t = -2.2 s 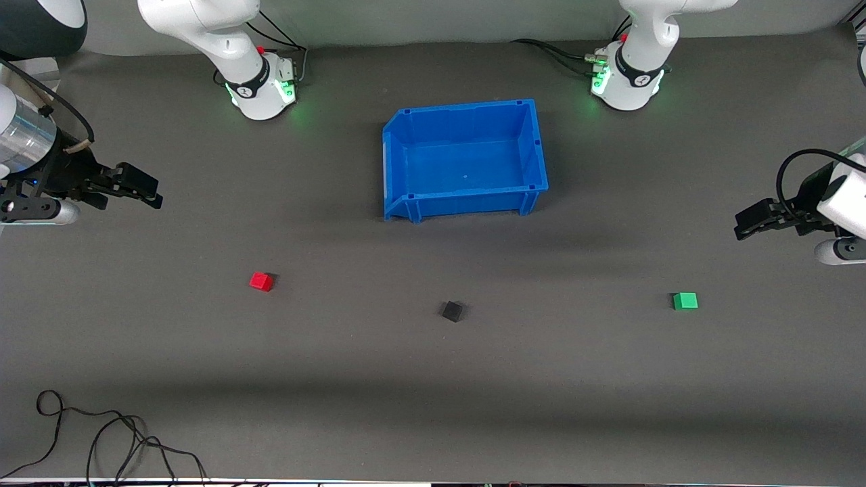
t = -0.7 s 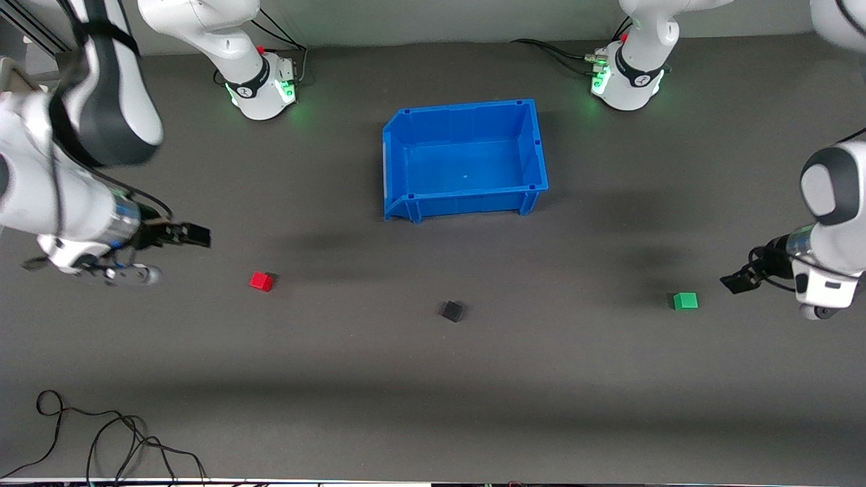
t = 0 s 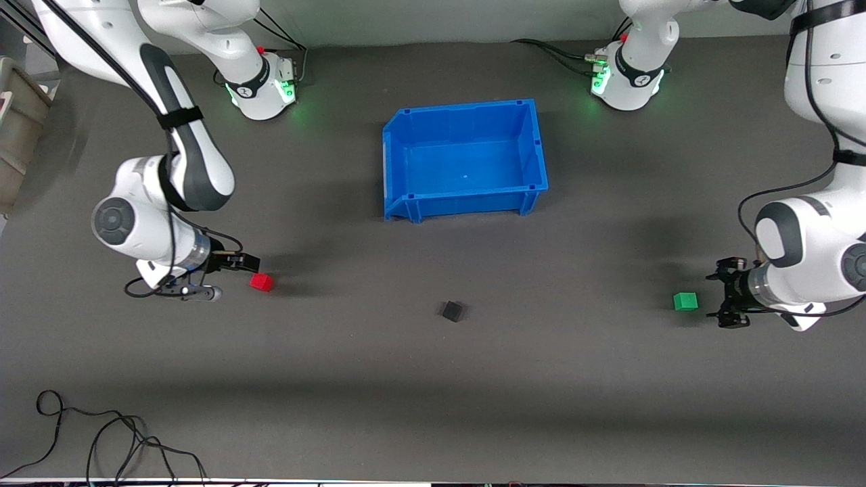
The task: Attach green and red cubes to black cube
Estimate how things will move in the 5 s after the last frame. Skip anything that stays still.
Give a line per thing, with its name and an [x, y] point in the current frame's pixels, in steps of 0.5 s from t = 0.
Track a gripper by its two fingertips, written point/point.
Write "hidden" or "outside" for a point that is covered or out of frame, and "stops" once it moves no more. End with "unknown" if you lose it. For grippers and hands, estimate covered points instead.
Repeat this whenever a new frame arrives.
red cube: [261, 281] [261, 281] [261, 281] [263, 281] [266, 282] [266, 283] [266, 284] [311, 279] [344, 286] [369, 292] [390, 296]
green cube: [686, 302] [686, 302] [684, 303] [682, 311] [675, 327] [654, 334] [603, 332] [556, 322] [528, 317] [504, 316] [480, 318]
robot's left gripper: [711, 315]/[710, 280] [700, 317]/[697, 288] [693, 315]/[691, 293] [688, 322]/[687, 306] [682, 336]/[679, 318] [665, 345]/[661, 327] [608, 341]/[605, 324] [561, 332]/[560, 315] [537, 329]/[538, 313] [510, 323]/[512, 308] [486, 327]/[490, 313]
robot's right gripper: [221, 267]/[256, 269] [246, 268]/[277, 274] [249, 275]/[278, 281] [245, 284]/[273, 292] [247, 285]/[274, 294] [255, 288]/[269, 293] [258, 289]/[270, 294] [307, 281]/[316, 292] [336, 281]/[338, 297] [372, 285]/[370, 301] [388, 288]/[383, 303]

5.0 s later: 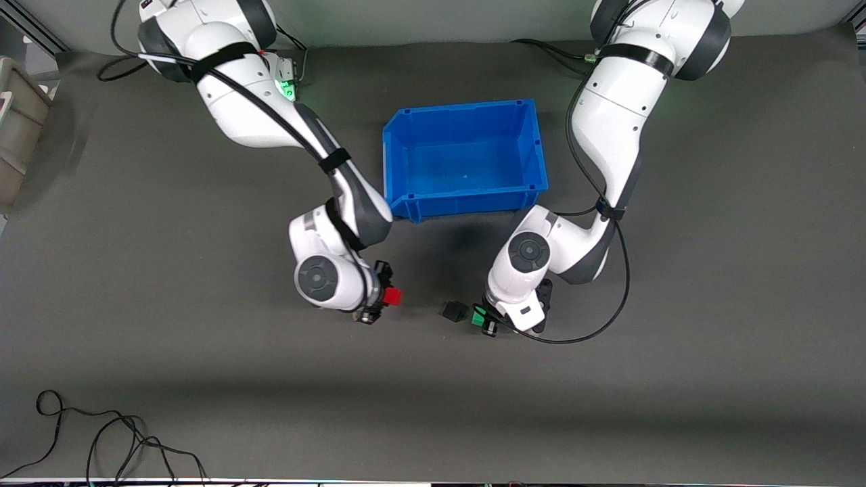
red cube: [391, 296] [415, 301] [426, 301] [432, 304] [436, 309] stops
robot's left gripper: [486, 327]/[490, 313] [482, 332]/[486, 318] [475, 329]/[479, 315] [473, 328]/[478, 314] [475, 328]/[479, 314] [475, 331]/[478, 316] [473, 330]/[477, 316] [470, 338]/[479, 305] [528, 338]/[543, 301] [641, 310]/[671, 277] [707, 269]/[749, 247]
robot's right gripper: [389, 288]/[385, 303] [414, 294]/[409, 309] [426, 293]/[421, 308] [433, 297]/[427, 312] [436, 304]/[431, 318] [438, 304]/[432, 319] [439, 305]/[433, 321] [442, 298]/[432, 333] [422, 294]/[419, 335] [318, 233]/[332, 280] [166, 173]/[211, 197]

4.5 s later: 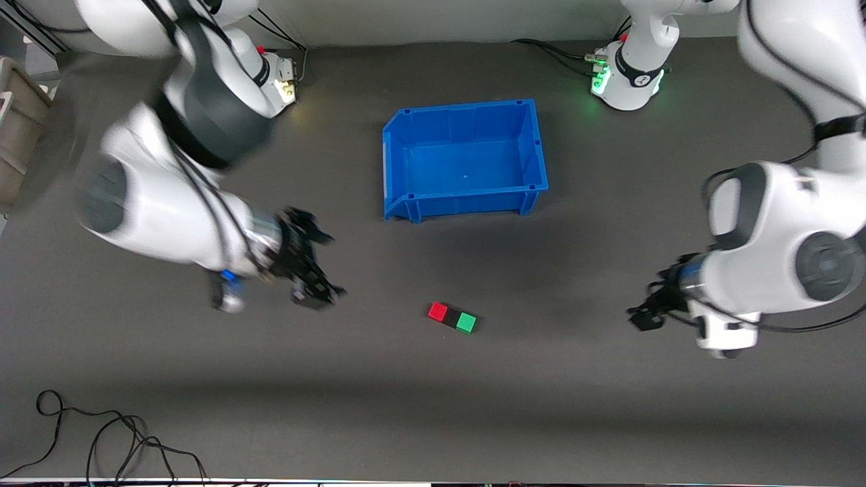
robot's left gripper: [634, 312]/[663, 278] [701, 274]/[742, 250] [758, 226]/[815, 231] [753, 235]/[811, 236] [750, 226]/[806, 226] [756, 210]/[814, 209] [751, 210]/[809, 209] [747, 211]/[804, 210] [736, 211]/[792, 210] stops
robot's right gripper: [328, 241]/[340, 288] [178, 174]/[221, 201] [74, 181]/[129, 185] [91, 209]/[146, 210] [94, 211]/[148, 212] [97, 218]/[150, 216] [98, 216]/[150, 215] [100, 209]/[153, 207] [108, 208]/[159, 206] stops

